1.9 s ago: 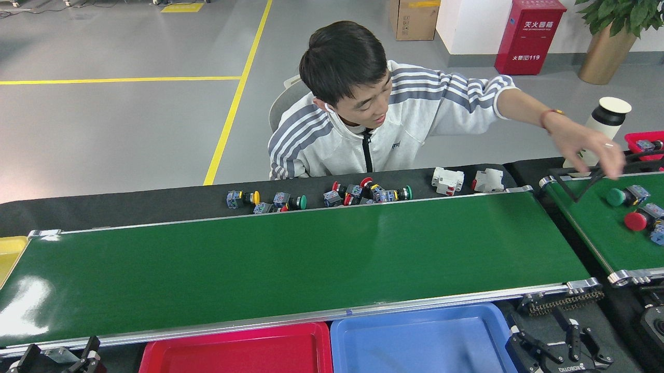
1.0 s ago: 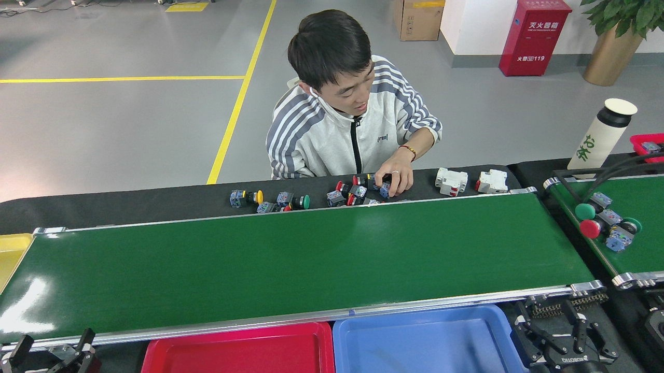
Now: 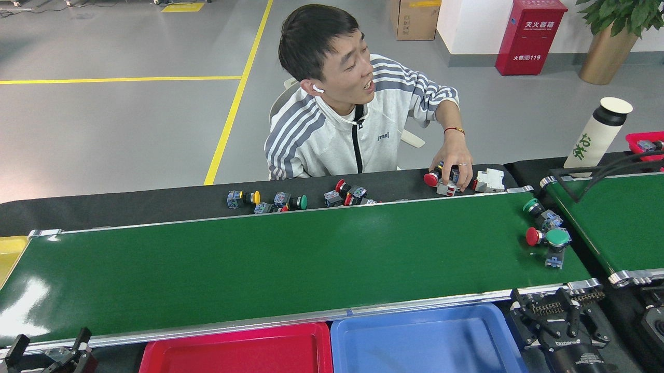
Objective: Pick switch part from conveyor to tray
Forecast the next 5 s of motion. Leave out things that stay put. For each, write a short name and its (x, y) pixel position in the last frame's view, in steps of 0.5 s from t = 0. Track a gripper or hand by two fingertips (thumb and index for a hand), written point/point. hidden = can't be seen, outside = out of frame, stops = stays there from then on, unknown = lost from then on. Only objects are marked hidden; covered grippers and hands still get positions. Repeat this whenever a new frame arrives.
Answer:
green push-button switch: (543, 214) (520, 216) (506, 218) (485, 220) (467, 222) (449, 224) (433, 226) (414, 229) (395, 230) (376, 231) (355, 233)
red push-button switch: (547, 236) (524, 236) (508, 240) (486, 242) (468, 245) (450, 248) (432, 250) (412, 253) (393, 255) (372, 257) (350, 259)
green push-button switch: (556, 248) (538, 253) (522, 256) (504, 252) (351, 301) (285, 319) (279, 319) (268, 323) hidden (287, 372) (287, 372)
green push-button switch: (460, 176) (476, 147) (641, 200) (654, 206) (634, 208) (615, 211) (593, 220) (569, 232) (547, 238) (529, 240) (509, 242)
red push-button switch: (441, 176) (462, 145) (643, 210) (655, 222) (633, 225) (610, 229) (582, 239) (556, 247) (537, 249) (518, 251) (498, 253)
white circuit breaker: (448, 181) (468, 164) (632, 226) (610, 227) (581, 237) (560, 245) (544, 251) (525, 254) (506, 256) (487, 257) (466, 259)
red push-button switch: (351, 190) (348, 190) (351, 190) (349, 190) (351, 190) (353, 190) (366, 191) (377, 189) (374, 187) (376, 191) (379, 191)
red push-button switch: (359, 200) (357, 200) (359, 200) (358, 200) (359, 200) (360, 199) (355, 199) (346, 197) (342, 195) (407, 178) (552, 177)
red push-button switch: hidden hidden hidden hidden hidden hidden hidden (339, 187) hidden hidden (569, 171)
green push-button switch: (334, 199) (331, 199) (334, 199) (332, 199) (333, 199) (335, 199) (331, 199) (326, 200) (325, 200) (407, 182) (580, 191)
person's hand: (431, 170)/(445, 182) (454, 144)/(470, 154) (622, 214)/(651, 211) (649, 193)/(663, 191) (467, 197)/(477, 198) (366, 191)/(377, 202) (340, 188)/(346, 203) (322, 193)/(329, 204) (314, 197)/(333, 205) (385, 178)/(402, 185) (546, 171)/(568, 178)
robot's left gripper: (29, 339)/(86, 333) (21, 340)/(79, 333) (36, 337)/(91, 330) (36, 335)/(92, 328) (41, 336)/(96, 329) (46, 338)/(101, 331) (36, 341)/(92, 333) (37, 340)/(94, 335) (43, 340)/(99, 335) (40, 343)/(96, 338) (47, 340)/(102, 336)
robot's right gripper: (560, 292)/(517, 292) (554, 276)/(513, 275) (539, 263)/(502, 261) (502, 259)/(502, 259) (346, 274)/(343, 278) (298, 311)/(276, 358) (287, 324)/(287, 325) (286, 307)/(265, 354) (287, 306)/(266, 352) (483, 292)/(443, 295) (517, 292)/(471, 287)

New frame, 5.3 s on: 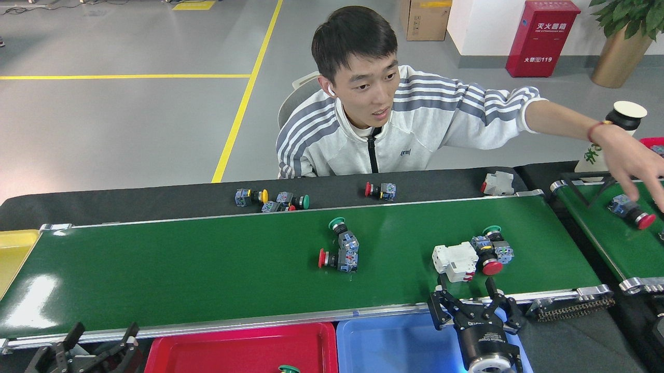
green push-button switch: (343, 234) (324, 236) (296, 238) (270, 241) (249, 243) (232, 245) (218, 245) (205, 244) (182, 246) (159, 248) (129, 250)
red push-button switch: (338, 260) (317, 262) (288, 265) (261, 267) (245, 267) (204, 305) (194, 346) (207, 372) (205, 372) (203, 372) (199, 372)
green push-button switch: (499, 243) (480, 246) (453, 245) (426, 246) (404, 248) (387, 250) (375, 251) (359, 258) (294, 310) (245, 347) (240, 349)
red push-button switch: (487, 255) (465, 251) (436, 248) (410, 250) (388, 251) (371, 254) (359, 254) (344, 261) (289, 327) (266, 372) (261, 372)
white circuit breaker: (454, 261) (433, 262) (428, 279) hidden hidden hidden hidden (466, 372) (464, 372) (461, 372) (457, 372)
white circuit breaker: (498, 183) (487, 184) (395, 179) (375, 179) (538, 168) (642, 195) (643, 220) (632, 227) (607, 227) (573, 234) (545, 236)
yellow push-button switch: (252, 197) (254, 196) (247, 198) (240, 199) (239, 199) (244, 198) (253, 196) (265, 192) (313, 180) (643, 178) hidden
green push-button switch: (294, 200) (295, 200) (288, 200) (283, 201) (282, 202) (287, 201) (295, 200) (306, 198) (338, 187) hidden hidden
red push-button switch: (279, 207) (281, 206) (274, 208) (268, 209) (267, 209) (272, 208) (280, 206) (291, 204) (344, 193) (654, 175) (636, 219)
red push-button switch: (381, 191) (383, 191) (375, 192) (374, 193) (538, 184) (619, 208) (593, 236) (562, 252) (539, 253) (517, 253) (488, 251)
red push-button switch: (631, 211) (615, 217) (596, 215) (562, 220) (537, 226) (524, 231) (515, 237) (504, 242) (481, 242) (460, 242) (431, 242)
red push-button switch: (663, 202) (645, 209) (613, 207) (591, 208) (569, 213) (561, 231) (555, 244) (543, 250) (521, 251) (500, 251) (470, 249)
green push-button switch: (663, 237) (650, 245) (621, 247) (563, 253) (529, 258) (514, 262) (502, 268) (489, 273) (466, 274) (443, 274) (412, 274)
person's hand: (634, 199)/(662, 208) (487, 184)/(506, 192) (385, 180)/(390, 189) (370, 182)/(377, 190) (519, 175)/(548, 169) (639, 189)/(656, 176) (486, 193)/(490, 196) (251, 181)/(256, 206) (304, 173)/(319, 186) (635, 179)/(662, 177) (662, 183)/(663, 180)
robot's left gripper: (86, 327)/(137, 328) (153, 283)/(197, 299) (224, 273)/(263, 293) (237, 262)/(275, 280) (251, 261)/(259, 264) (224, 279)/(229, 281) (183, 340)/(222, 364) (154, 332)/(200, 345) (88, 336)/(142, 333) (128, 276)/(175, 275) (111, 253)/(148, 250)
robot's right gripper: (487, 281)/(443, 278) (454, 258)/(418, 258) (415, 256)/(409, 257) (466, 324)/(436, 351) (466, 288)/(424, 293) (420, 267)/(379, 275) (389, 252)/(350, 261) (355, 253)/(355, 253) (305, 308)/(276, 350) (356, 281)/(318, 308) (462, 301)/(416, 302)

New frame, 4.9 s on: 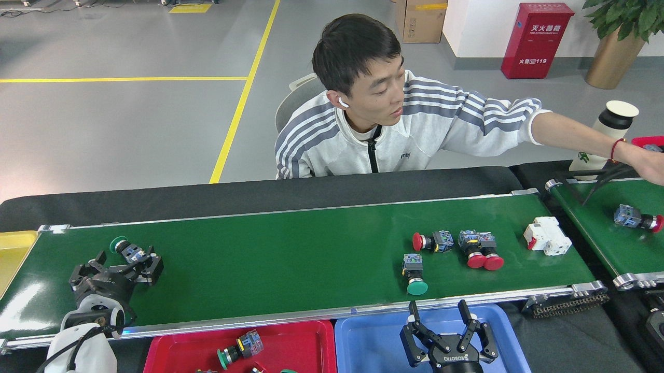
green push-button switch: (129, 251) (128, 247) (151, 262) (217, 319) (247, 338) (251, 335) (253, 335) stops
green push-button switch: (240, 349) (241, 348) (245, 347) (248, 348) (255, 352) (261, 354) stops
white circuit breaker: (457, 372) (457, 372) (460, 372) (463, 372) (464, 372) (465, 372) stops
white circuit breaker: (547, 236) (530, 238) (517, 242) (502, 245) (484, 247) (466, 249) (447, 251) (426, 252) (404, 252) (380, 249) (375, 248)
yellow push-button switch: hidden (639, 219) (625, 225) (587, 237) (554, 246) (533, 249) (516, 252) (495, 253) (473, 253) (452, 254) (431, 254)
green push-button switch: hidden hidden hidden hidden hidden (551, 179) (563, 218) (566, 257) (544, 257) (524, 258) (504, 259)
red push-button switch: (638, 219) (615, 221) (586, 230) (540, 226) (512, 227) (495, 230) (478, 232) (459, 233) (437, 232) (417, 233) (398, 233)
red push-button switch: (490, 251) (471, 253) (456, 256) (440, 258) (420, 260) (401, 262) (382, 263) (360, 264) (337, 265) (316, 265) (299, 263)
red push-button switch: (433, 241) (415, 243) (401, 245) (384, 247) (365, 249) (346, 250) (327, 251) (306, 252) (283, 253) (266, 252) (255, 252)
red push-button switch: (472, 249) (453, 251) (438, 254) (422, 256) (403, 258) (383, 259) (364, 261) (343, 262) (320, 262) (300, 262) (283, 261)
green push-button switch: (414, 274) (394, 276) (382, 276) (327, 315) (322, 332) (326, 338) (315, 343) (313, 341) stops
person's hand: (663, 187)/(663, 181) (646, 158)/(661, 168) (553, 108)/(570, 103) outside outside (541, 179)/(556, 174) (500, 170)/(515, 168) (460, 162)/(474, 162) outside outside outside
robot's left gripper: (109, 256)/(150, 252) (132, 250)/(133, 250) (159, 262)/(162, 262) (225, 326)/(242, 343) (216, 320)/(249, 352) (138, 311)/(181, 326) (81, 332)/(134, 328) (93, 329)/(145, 327) (205, 268)/(244, 284) (231, 245)/(268, 260) (243, 246)/(273, 260)
robot's right gripper: (460, 304)/(414, 305) (415, 284)/(372, 290) (383, 267)/(379, 268) (331, 294)/(321, 302) (318, 326)/(286, 369) (329, 325)/(328, 326) (327, 323)/(293, 362) (451, 307)/(407, 317) (465, 285)/(420, 287) (408, 257)/(367, 264) (355, 245)/(354, 245)

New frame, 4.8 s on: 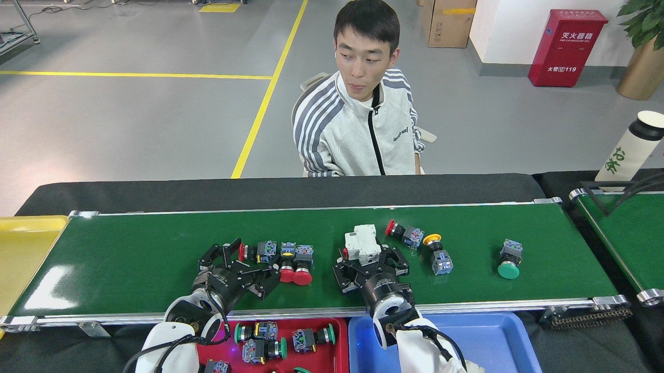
white circuit breaker: (362, 245) (399, 257) (475, 335) (483, 342) (489, 346) (493, 349) stops
yellow push-button switch: (438, 254) (419, 255) (392, 255) (373, 257) (354, 258) (336, 259) (315, 258) (290, 259) (269, 259) (250, 260) (230, 260)
green push-button switch: (510, 259) (491, 259) (465, 258) (447, 261) (428, 263) (409, 264) (393, 251) (375, 239) (302, 303) (255, 360) (254, 366)
red push-button switch: (405, 233) (385, 232) (361, 234) (344, 236) (325, 237) (308, 236) (289, 236) (266, 238) (246, 238) (228, 238) (209, 238)
red push-button switch: (303, 264) (292, 262) (272, 263) (253, 265) (233, 265) (215, 264) (195, 261) (178, 252) (175, 244) (176, 244) (166, 283)
red push-button switch: (258, 252) (247, 252) (191, 258) (227, 319) (243, 352) (238, 359) (236, 361) (234, 361) (233, 361) (228, 365) (229, 367)
red push-button switch: (287, 262) (275, 260) (255, 260) (236, 261) (215, 262) (197, 260) (177, 258) (160, 255) (156, 247) (159, 245) (152, 278)
robot's left gripper: (242, 244)/(278, 260) (250, 249)/(253, 251) (186, 257)/(190, 258) (231, 335)/(237, 341) (194, 320)/(230, 348) (116, 342)/(163, 350) (136, 289)/(180, 292) (137, 269)/(179, 270) (151, 253)/(190, 254) (172, 249)/(174, 249) (162, 281)/(164, 282)
robot's right gripper: (360, 244)/(360, 244) (401, 266)/(400, 267) (484, 307)/(457, 336) (527, 317)/(485, 320) (508, 296)/(464, 298) (434, 275)/(393, 284) (395, 255)/(366, 262) (381, 249)/(380, 250) (317, 286)/(287, 320) (280, 324)/outside (471, 251)/(429, 259)

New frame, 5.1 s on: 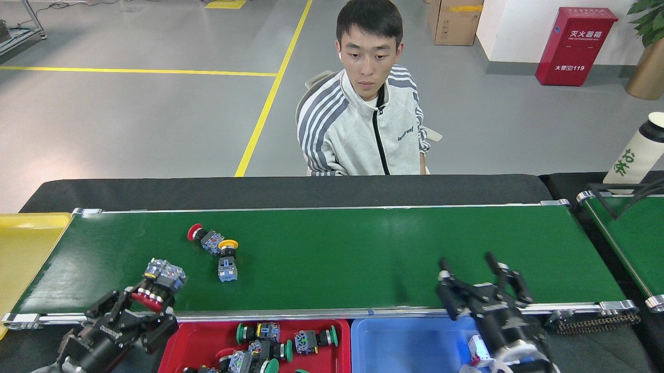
yellow push-button switch: (227, 260) (205, 261) (182, 262) (161, 261) (137, 263) (123, 253) (111, 251) (125, 242) (192, 285) (246, 326) (308, 360)
red push-button switch: (206, 238) (185, 239) (163, 239) (144, 239) (122, 241) (91, 246) (68, 249) (47, 250) (27, 259) (13, 262) (5, 265)
red push-button switch: (164, 289) (241, 342) (255, 350) (234, 363) (233, 364) stops
red push-button switch: (229, 367) (229, 368) (225, 372) (222, 372) (220, 372) (215, 372) (213, 372) (213, 372) (215, 372) hidden (215, 372)
red push-button switch: (150, 283) (232, 334) (247, 335) (242, 338) (240, 338) (234, 341) stops
robot's left gripper: (167, 292)/(170, 294) (229, 335)/(254, 368) (175, 315)/(213, 339) (95, 330)/(144, 332) (80, 293)/(127, 287) (89, 273)/(132, 266) (115, 255)/(134, 252) (126, 251)/(128, 251) (188, 297)/(191, 299) (217, 325)/(247, 359) (145, 313)/(185, 330)
robot's right gripper: (501, 260)/(457, 264) (556, 292)/(509, 287) (563, 308)/(514, 307) (559, 309)/(511, 310) (551, 310)/(503, 312) (546, 310)/(499, 313) (537, 310)/(491, 315) (536, 310)/(490, 316) (536, 313)/(490, 318) (544, 312)/(497, 316) (549, 304)/(502, 309)

